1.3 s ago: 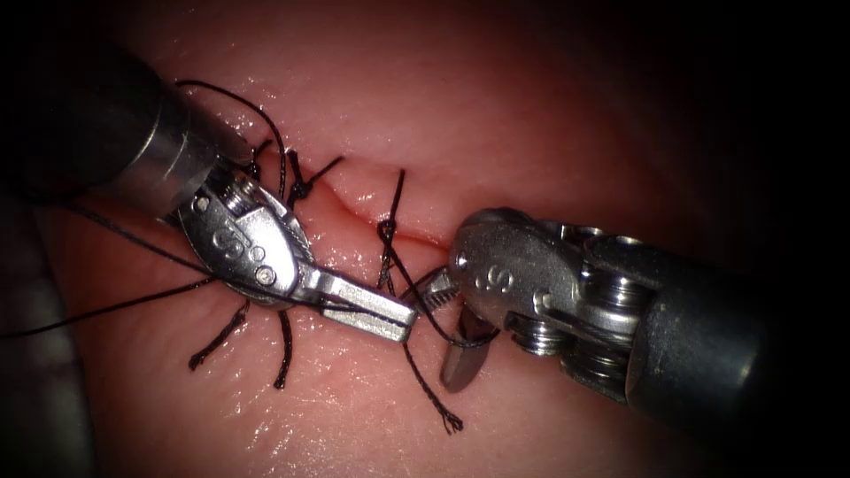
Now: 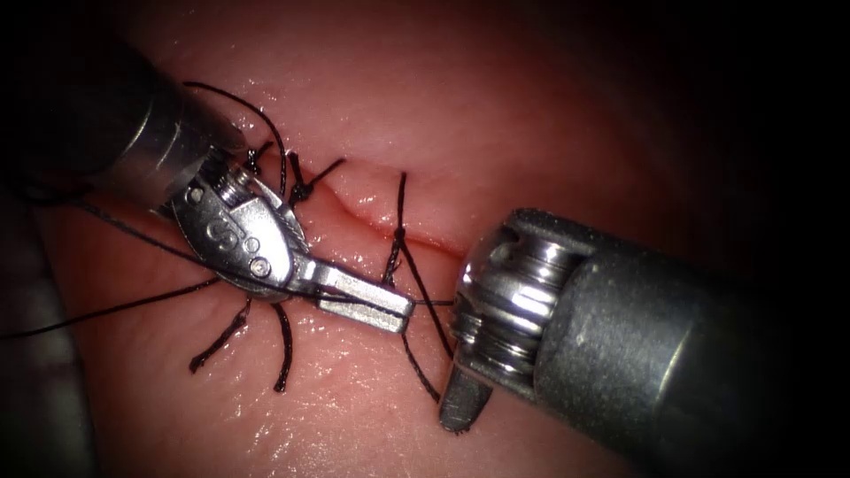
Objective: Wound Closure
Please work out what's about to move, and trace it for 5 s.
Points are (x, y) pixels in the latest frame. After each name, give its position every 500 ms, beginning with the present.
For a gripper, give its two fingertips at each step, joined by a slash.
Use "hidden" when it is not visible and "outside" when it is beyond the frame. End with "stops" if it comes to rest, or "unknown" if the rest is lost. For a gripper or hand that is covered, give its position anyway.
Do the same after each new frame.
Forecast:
black suture thread: (359, 285) (356, 285) (356, 284) (356, 283) (354, 276) (348, 269) (333, 264) (321, 262) (315, 261) (308, 259) (305, 260)
left gripper: (412, 305)/(404, 327) (402, 301)/(396, 324) (400, 300)/(393, 323) (394, 297)/(386, 320) (388, 299)/(381, 322) (374, 303)/(367, 326) (355, 332)/(346, 356) (332, 376)/(322, 395) (307, 419)/(296, 430) (282, 461)/(269, 464) outside
right gripper: (461, 357)/(453, 429) (433, 353)/(417, 424) (424, 360)/(412, 397) (420, 376)/(416, 388) (402, 328)/(406, 342) (401, 281)/(410, 297) (407, 225)/(416, 241) (411, 185)/(419, 199) (416, 158)/(423, 173) (420, 131)/(427, 146) (423, 123)/(430, 138)

